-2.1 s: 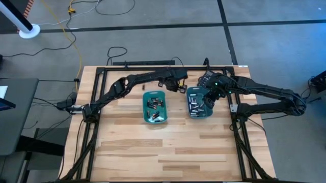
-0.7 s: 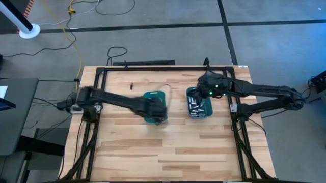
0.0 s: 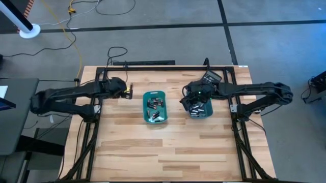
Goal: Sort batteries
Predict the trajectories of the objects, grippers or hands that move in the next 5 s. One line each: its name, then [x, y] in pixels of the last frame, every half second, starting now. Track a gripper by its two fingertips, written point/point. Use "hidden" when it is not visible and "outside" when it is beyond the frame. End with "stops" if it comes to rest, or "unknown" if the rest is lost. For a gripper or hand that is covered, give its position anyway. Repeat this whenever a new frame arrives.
black and copper battery: [131, 86] hidden hidden hidden hidden hidden hidden hidden [150, 110] stops
robot's left gripper: [124, 91]/[126, 91] [128, 86]/[132, 86] [133, 86]/[137, 87] [133, 90]/[134, 91] [130, 86]/[131, 87] [144, 92]/[145, 92] [156, 103]/[156, 104] [154, 106]/[157, 108] [157, 104]/[161, 108] [154, 101]/[156, 107] [153, 105]/[154, 112]
robot's right gripper: [179, 101]/[182, 99] [180, 102]/[182, 99] [181, 103]/[183, 100] [181, 100]/[183, 98] [181, 101]/[183, 98] [181, 101]/[183, 98] [181, 101]/[183, 99] [181, 104]/[183, 101] [181, 104]/[183, 101] [186, 106]/[188, 103] [184, 111]/[185, 108]

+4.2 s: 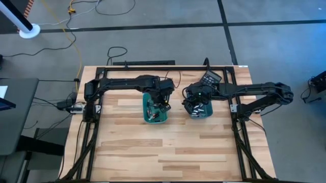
robot's left gripper: [162, 101]/[165, 106] [156, 103]/[158, 110] [145, 106]/[145, 113] [131, 108]/[130, 115] stops
robot's right gripper: [181, 104]/[183, 101] [186, 106]/[188, 103] [182, 113]/[182, 109] [178, 110]/[179, 107] [178, 108]/[179, 104] [180, 111]/[180, 107] [197, 119]/[197, 115] [200, 117]/[199, 113] [204, 110]/[204, 106] [205, 114]/[204, 111] [205, 115]/[204, 111]

